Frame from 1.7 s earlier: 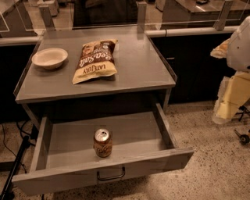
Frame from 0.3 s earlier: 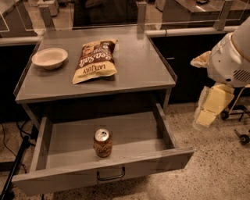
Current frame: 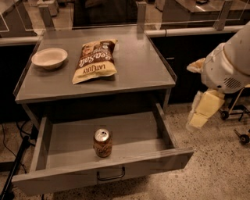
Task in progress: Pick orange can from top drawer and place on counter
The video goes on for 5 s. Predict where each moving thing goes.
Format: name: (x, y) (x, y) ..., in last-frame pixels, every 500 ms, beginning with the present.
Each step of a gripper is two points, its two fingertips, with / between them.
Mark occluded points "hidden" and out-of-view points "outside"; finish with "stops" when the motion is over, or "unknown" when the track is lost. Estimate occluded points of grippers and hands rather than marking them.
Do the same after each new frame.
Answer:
robot gripper with yellow fingers: (189, 129)/(187, 68) (179, 127)/(179, 73) (173, 129)/(175, 79) (159, 132)/(161, 82) (154, 133)/(157, 83) (146, 137)/(151, 89) (139, 140)/(145, 93) (135, 143)/(141, 97) (130, 145)/(137, 100) (123, 145)/(132, 102) (116, 146)/(128, 104)

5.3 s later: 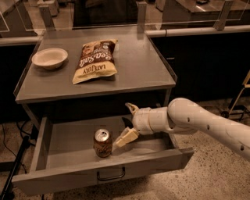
orange soda can: (103, 143) (103, 143) (103, 143) (103, 143) (103, 143) (103, 143) (103, 143) (103, 143) (103, 143) (103, 141) (102, 137)
robot gripper with yellow fingers: (114, 146)/(126, 104) (111, 149)/(122, 106) (107, 151)/(119, 108) (106, 153)/(119, 110) (105, 153)/(119, 112) (103, 154)/(117, 112) (100, 156)/(114, 113) (96, 155)/(109, 112) (94, 152)/(105, 114) (93, 147)/(102, 118) (93, 139)/(99, 122)

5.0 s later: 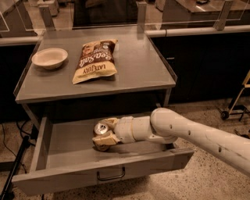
orange soda can: (102, 137) (102, 134) (104, 128) (108, 121) (112, 113) (128, 94) (145, 70) (144, 66) (145, 57) stops
robot gripper with yellow fingers: (93, 139)/(99, 122) (93, 136)/(98, 120) (95, 129)/(100, 113) (98, 121)/(104, 105) (102, 112)/(108, 96) (117, 93)/(124, 77) (134, 67)/(141, 51) (133, 63)/(141, 47) (134, 54)/(141, 39) (135, 54)/(142, 41) (136, 55)/(142, 43)

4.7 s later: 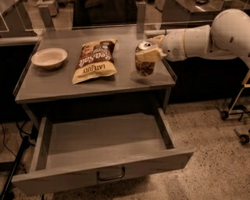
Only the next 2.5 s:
robot gripper with yellow fingers: (136, 55)/(142, 42) (136, 56)/(142, 44) (137, 56)/(143, 45) (137, 57)/(143, 46) (137, 57)/(143, 46) (137, 67)/(145, 45)

